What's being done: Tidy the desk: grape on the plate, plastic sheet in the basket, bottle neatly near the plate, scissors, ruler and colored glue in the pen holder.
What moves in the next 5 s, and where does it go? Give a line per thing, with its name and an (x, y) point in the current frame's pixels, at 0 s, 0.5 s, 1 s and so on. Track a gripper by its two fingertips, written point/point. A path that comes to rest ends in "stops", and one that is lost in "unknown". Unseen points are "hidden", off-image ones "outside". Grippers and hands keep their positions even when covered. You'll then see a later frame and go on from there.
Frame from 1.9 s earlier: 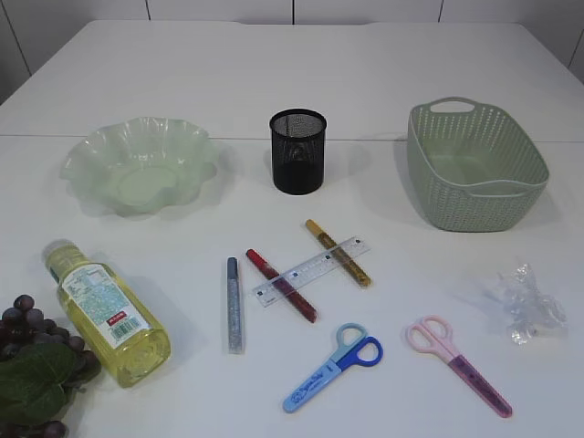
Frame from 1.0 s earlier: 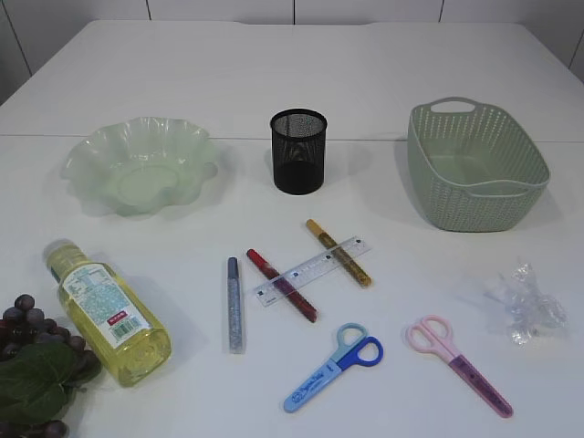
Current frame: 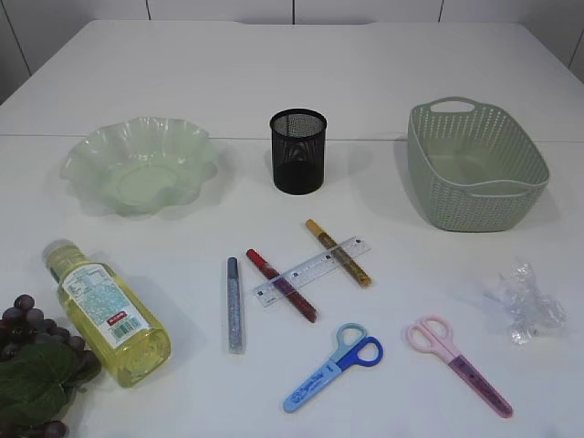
bunch of purple grapes: (36, 372) (36, 372) (36, 372) (36, 372) (36, 372) (36, 371) (38, 370) (38, 367) (38, 365) (38, 363) (29, 355)
robot's left gripper: outside outside outside outside outside outside/(3, 367) outside/(12, 368) outside/(5, 361) outside outside outside

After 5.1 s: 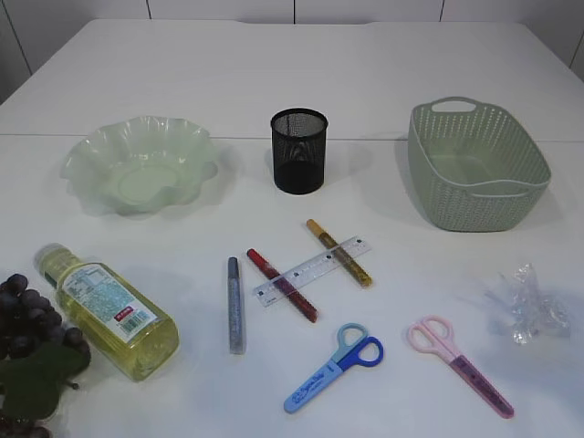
bunch of purple grapes: (27, 354) (9, 338) hidden hidden hidden (30, 87) (93, 109) (140, 137) (155, 156) stops
robot's left gripper: outside outside outside outside outside outside (75, 54)/(75, 54) (87, 76)/(110, 82) (61, 89)/(104, 95) (11, 105)/(58, 109) outside

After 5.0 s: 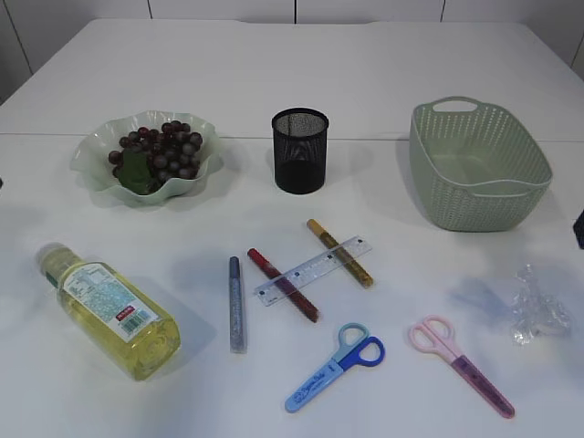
crumpled clear plastic sheet: (532, 307) (532, 307) (532, 307) (532, 308) (533, 309) (530, 252) (513, 111) (488, 145) (483, 169) stops
robot's left gripper: outside outside outside outside outside outside outside outside outside outside outside/(3, 186)
robot's right gripper: outside (538, 272)/outside (518, 288)/(570, 283) (510, 313)/(559, 307) (528, 311)/(542, 309) (529, 263)/(536, 262) (515, 114)/(521, 113) (485, 127)/(494, 126) (468, 135)/(516, 131) (507, 88)/(559, 87) (561, 191)/outside

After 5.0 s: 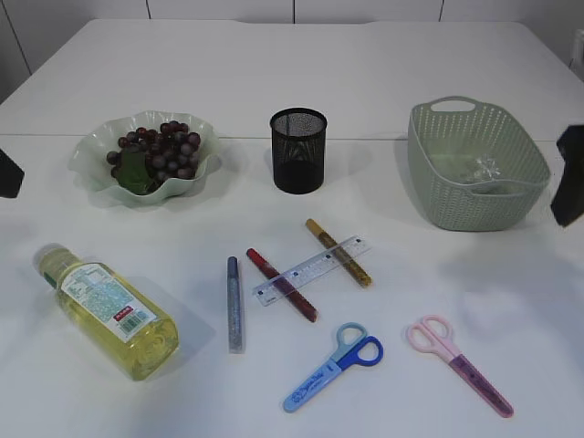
bottle of yellow liquid: (110, 313) (110, 313) (110, 313) (110, 313) (110, 313) (111, 312) (113, 311) (114, 311) (111, 311) (102, 312) (70, 308)
robot's left gripper: outside/(6, 185) outside/(35, 207) (54, 251)/(109, 221) (95, 304)/(139, 265) (86, 314)/(135, 271) (93, 326)/(142, 284) (104, 334)/(150, 293) (107, 348)/(153, 308) (107, 343)/(143, 314) (93, 344)/(132, 319) (43, 341)/(89, 338)
robot's right gripper: (561, 202)/outside (573, 229)/outside stops

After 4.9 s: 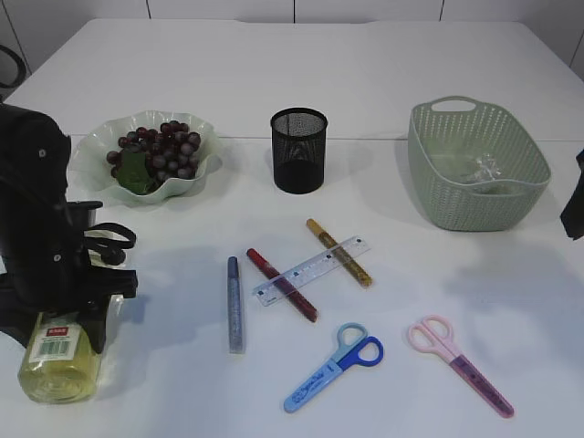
bottle of yellow liquid: (73, 319) (56, 249) (41, 234) (47, 204) (71, 135) (99, 120) (129, 147) (156, 168) (163, 187) (163, 194) (160, 195)
robot's left gripper: (50, 350)/(96, 343) (21, 277)/(65, 285) outside/(38, 285) (24, 247)/(64, 262) (67, 176)/(106, 189) (105, 144)/(141, 156) (133, 178)/(166, 187) (163, 203)/(192, 210) (164, 219)/(193, 226) (161, 215)/(195, 223) (151, 186)/(196, 196)

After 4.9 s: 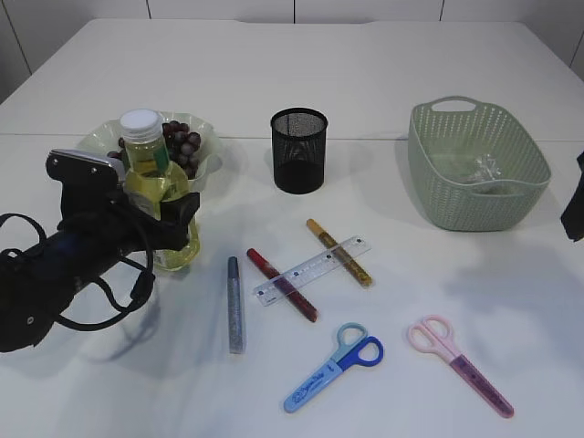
robot's left gripper: (154, 194)/(197, 203) (137, 164)/(184, 175) (114, 71)/(164, 88) (76, 98)/(108, 106) outside/(4, 297) outside/(8, 290) outside outside stops
robot's right gripper: (573, 227)/outside (573, 227)/outside (575, 231)/outside (579, 240)/outside (569, 243)/outside (506, 264)/(560, 254) (467, 317)/(514, 296) (445, 341)/(479, 312) (437, 357)/(466, 328) (438, 356)/(468, 330) (438, 361)/(467, 334)

